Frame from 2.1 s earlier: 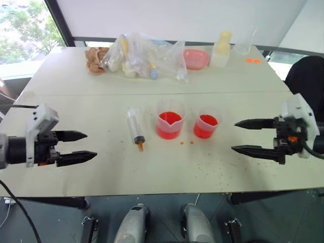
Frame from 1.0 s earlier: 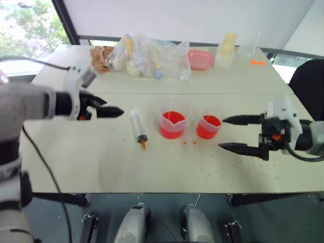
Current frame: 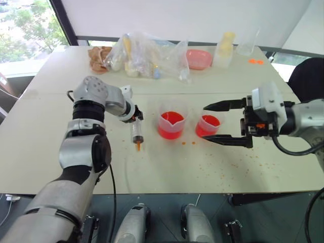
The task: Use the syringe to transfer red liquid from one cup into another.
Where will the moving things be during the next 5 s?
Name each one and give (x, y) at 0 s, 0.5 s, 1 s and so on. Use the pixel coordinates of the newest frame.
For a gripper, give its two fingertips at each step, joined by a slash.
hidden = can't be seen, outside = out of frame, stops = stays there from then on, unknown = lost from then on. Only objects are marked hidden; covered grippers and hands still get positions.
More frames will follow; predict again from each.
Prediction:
clear syringe with orange tip: (136, 125) (145, 34) (185, 59) (184, 89) (185, 100) (184, 98) (184, 94) (184, 80) (185, 65) (218, 39) (233, 74)
left gripper: (143, 119)/(140, 113) (153, 22)/(144, 19) (197, 54)/(185, 44) (195, 89)/(186, 78) (195, 101)/(187, 89) (193, 99)/(185, 88) (192, 97)/(184, 86) (193, 82)/(183, 72) (194, 68)/(183, 58) (233, 37)/(217, 26) (244, 77)/(232, 66)
right gripper: (201, 137)/(203, 108) (227, 102)/(239, 76) (237, 48)/(263, 22) (203, 67)/(223, 42) (192, 74)/(207, 53) (192, 72)/(194, 68) (194, 66)/(195, 62) (207, 83)/(215, 73) (221, 99)/(235, 84) (242, 92)/(263, 73) (260, 66)/(287, 44)

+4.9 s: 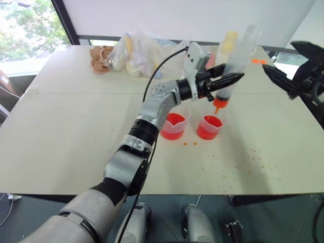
clear syringe with orange tip: (233, 72) (234, 83) (233, 87) (231, 90) (230, 95) (230, 95) (231, 96) (233, 92) (232, 81) (185, 102) (138, 122)
left gripper: (245, 74)/(232, 64) (244, 88)/(232, 77) (244, 93)/(233, 80) (241, 95)/(231, 84) (240, 99)/(230, 87) (241, 99)/(232, 87) (244, 95)/(233, 83) (246, 92)/(235, 80) (244, 82)/(232, 71) (195, 99)/(186, 90) (146, 116)/(140, 109)
right gripper: (262, 65)/(291, 43) (249, 71)/(273, 46) (262, 54)/(292, 28) (250, 64)/(276, 39) (245, 62)/(251, 55) (244, 62)/(248, 58) (245, 67)/(248, 62) (247, 70)/(255, 62) (249, 83)/(276, 63) (213, 116)/(228, 91) (178, 149)/(181, 119)

